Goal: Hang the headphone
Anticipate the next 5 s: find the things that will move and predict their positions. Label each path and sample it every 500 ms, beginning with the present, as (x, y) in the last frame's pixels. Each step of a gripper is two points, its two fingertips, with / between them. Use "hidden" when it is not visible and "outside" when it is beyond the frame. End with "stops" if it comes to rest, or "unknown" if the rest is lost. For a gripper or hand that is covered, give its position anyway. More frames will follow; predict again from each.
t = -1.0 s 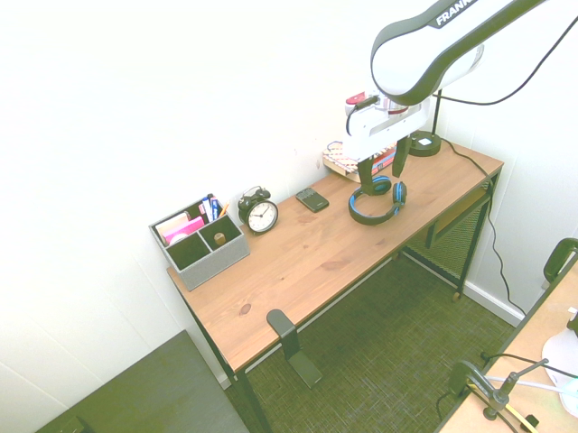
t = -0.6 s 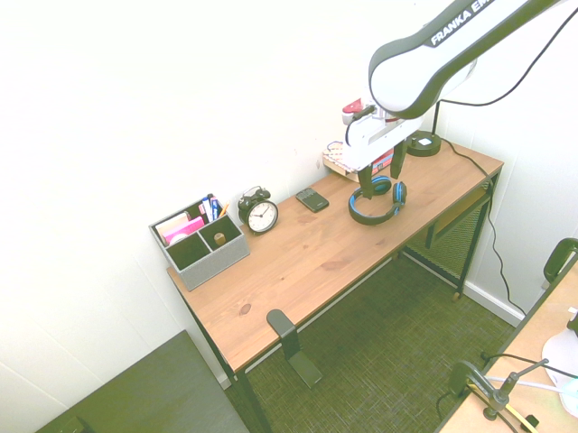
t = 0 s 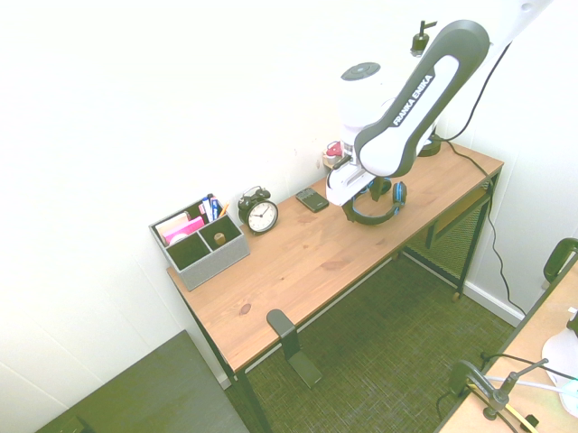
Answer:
black and blue headphones: (377, 200) (377, 200) (377, 200) (376, 200) (373, 198) (389, 173) (409, 233) (381, 288) (352, 344) (328, 388) (320, 391)
robot gripper: (352, 220)/(376, 200) (349, 229)/(372, 210) (342, 226)/(360, 211) (347, 220)/(356, 213) (350, 217)/(356, 213) (360, 192)/(367, 188) (376, 261)/(383, 256) (348, 312)/(355, 307) (320, 363)/(326, 357) (295, 402)/(303, 395) (285, 393)/(302, 382)

